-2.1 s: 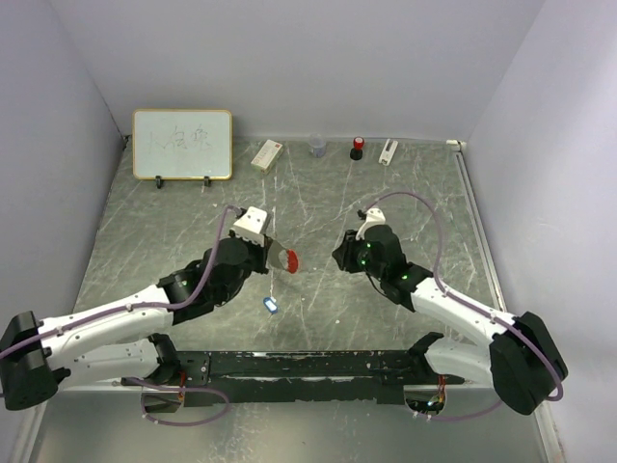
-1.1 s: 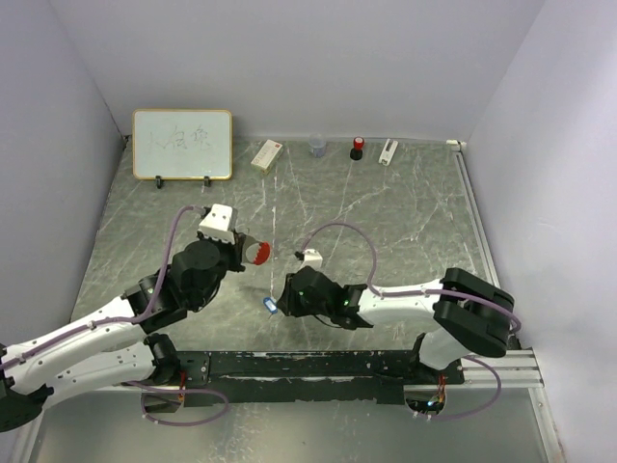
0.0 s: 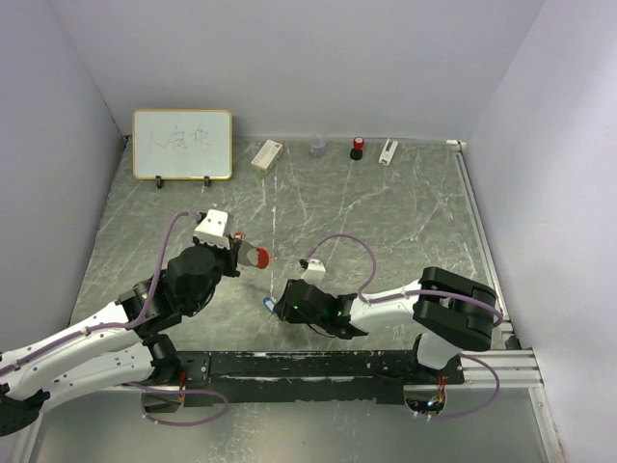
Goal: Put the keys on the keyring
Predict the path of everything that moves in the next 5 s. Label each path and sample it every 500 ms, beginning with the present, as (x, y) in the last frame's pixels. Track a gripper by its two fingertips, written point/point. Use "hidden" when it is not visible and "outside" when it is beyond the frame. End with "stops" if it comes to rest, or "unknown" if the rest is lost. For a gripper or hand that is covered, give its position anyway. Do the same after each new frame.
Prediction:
metal keyring holder with red handle: (252, 255) (251, 258) (252, 259) (266, 264) (284, 274) (288, 274) (292, 273) stops
key with blue tag: (271, 305) (270, 308) (279, 303) (294, 282) (305, 270) (302, 269) (298, 268) (296, 267) (296, 264) (298, 260) (300, 257)
robot's left gripper: (238, 239)/(238, 239) (238, 239)/(238, 239) (240, 240)/(240, 240) (252, 243)/(252, 243) (273, 254)/(273, 254) (284, 255)/(284, 255) stops
robot's right gripper: (274, 308)/(281, 308) (276, 308)/(279, 308) (285, 297)/(286, 297) (294, 269)/(296, 268) (308, 263)/(309, 262) (302, 257)/(303, 256) (296, 260)/(298, 259) (293, 259)/(294, 258) (293, 257)/(294, 255) (298, 251)/(299, 250) (302, 249)/(303, 248)

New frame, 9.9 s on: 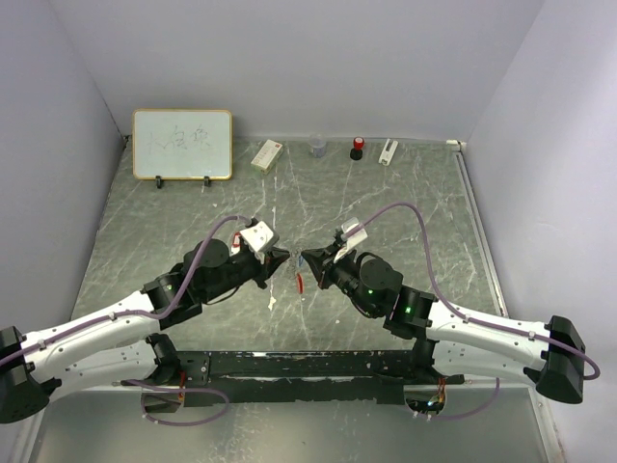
metal keyring holder with red handle: (297, 272) (295, 272) (301, 273) (299, 274) (297, 275) (297, 274) (302, 278) (302, 280) (301, 280) (303, 283) (303, 285)
key with blue tag: (301, 260) (301, 259) (304, 259) (305, 259) (306, 260) (306, 260) (309, 260) (309, 263) (309, 265) (308, 268) (308, 270)
robot's left gripper: (288, 252)/(288, 252) (289, 250)/(289, 250) (281, 245)/(289, 253) (282, 244)/(292, 253) (293, 248)/(301, 258) (296, 249)/(302, 259) (289, 249)/(296, 260) (297, 257)/(301, 266) (300, 259)/(303, 266) (295, 257)/(298, 265) (300, 264)/(303, 270)

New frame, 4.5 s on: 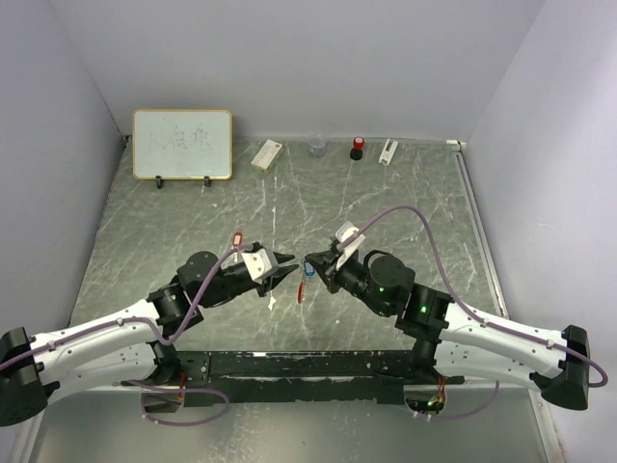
metal keyring holder with red handle: (303, 284) (303, 285) (302, 290) (294, 312) (283, 319) (280, 321) (280, 321) (280, 321) (279, 321) (277, 322) (275, 323)
key with blue tag: (308, 268) (308, 270) (308, 271) (308, 270) (308, 272) (312, 279) (321, 282) hidden hidden (318, 290) (318, 290)
robot's left gripper: (295, 257)/(298, 265) (300, 264)/(303, 270) (302, 266)/(303, 269) (304, 267)/(304, 267) (295, 254)/(297, 257) (267, 240)/(274, 244) (263, 245)/(269, 249) (238, 240)/(262, 246) (222, 240)/(248, 243) (214, 242)/(241, 244) (206, 246)/(233, 245)
robot's right gripper: (306, 256)/(307, 255) (305, 259)/(306, 258) (304, 260)/(305, 259) (304, 260)/(305, 259) (307, 261)/(308, 260) (311, 271)/(313, 270) (323, 269)/(327, 267) (302, 276)/(313, 268) (262, 321)/(269, 307) (251, 326)/(257, 311) (249, 330)/(254, 314)

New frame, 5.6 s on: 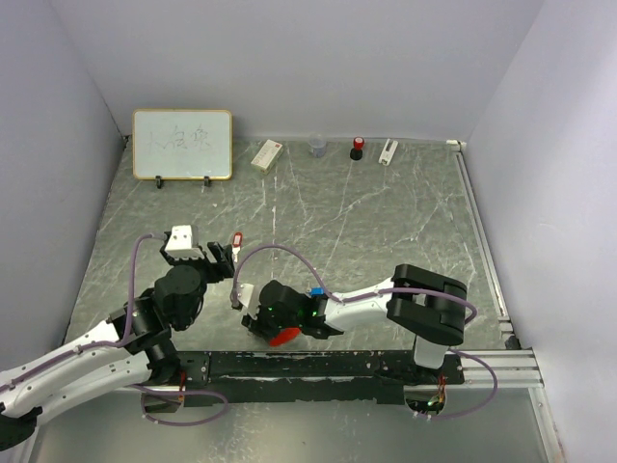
metal keyring holder with red handle: (273, 323) (274, 322) (278, 316) (282, 313) (281, 313) (281, 313) (283, 311) (287, 305) (284, 298) (281, 292) (288, 292)
robot's left gripper: (201, 246)/(229, 244) (201, 246)/(230, 244) (210, 241)/(238, 243) (217, 241)/(244, 244) (200, 244)/(228, 243) (197, 245)/(225, 244) (197, 245)/(225, 244) (218, 240)/(245, 246) (265, 249)/(280, 264) (279, 257)/(291, 275) (287, 265)/(292, 275)
robot's right gripper: (248, 330)/(251, 321) (249, 322)/(249, 320) (261, 303)/(261, 301) (251, 300)/(257, 289) (257, 317)/(262, 307) (254, 315)/(258, 306) (256, 312)/(256, 310) (274, 286)/(275, 285) (291, 265)/(292, 264) (294, 268)/(294, 266) (292, 271)/(293, 269)

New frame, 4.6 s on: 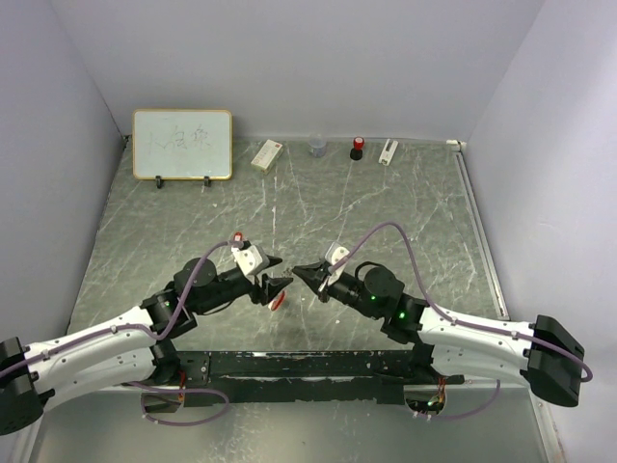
metal keyring holder with red handle: (281, 290) (282, 291) (280, 287) (279, 282) (274, 276) (269, 269) (264, 264) (262, 264) (261, 264) (266, 264) (276, 263)
key with blue tag: hidden hidden hidden hidden hidden hidden (319, 287) (319, 287) (319, 287) (320, 280) (321, 267)
robot's left gripper: (282, 259)/(292, 277) (289, 267)/(293, 275) (292, 272)/(293, 273) (291, 268)/(291, 268) (286, 265)/(286, 265) (278, 254)/(278, 254) (261, 245)/(261, 245) (259, 245)/(259, 245) (258, 245)/(258, 245) (257, 244)/(257, 244) (271, 241)/(271, 241)
robot's right gripper: (293, 268)/(294, 267) (292, 271)/(293, 269) (293, 271)/(294, 270) (293, 273)/(303, 258) (324, 245)/(345, 233) (312, 258)/(335, 251) (321, 281)/(334, 278) (315, 286)/(323, 284) (314, 287)/(320, 286) (317, 285)/(318, 285) (323, 256)/(324, 255)

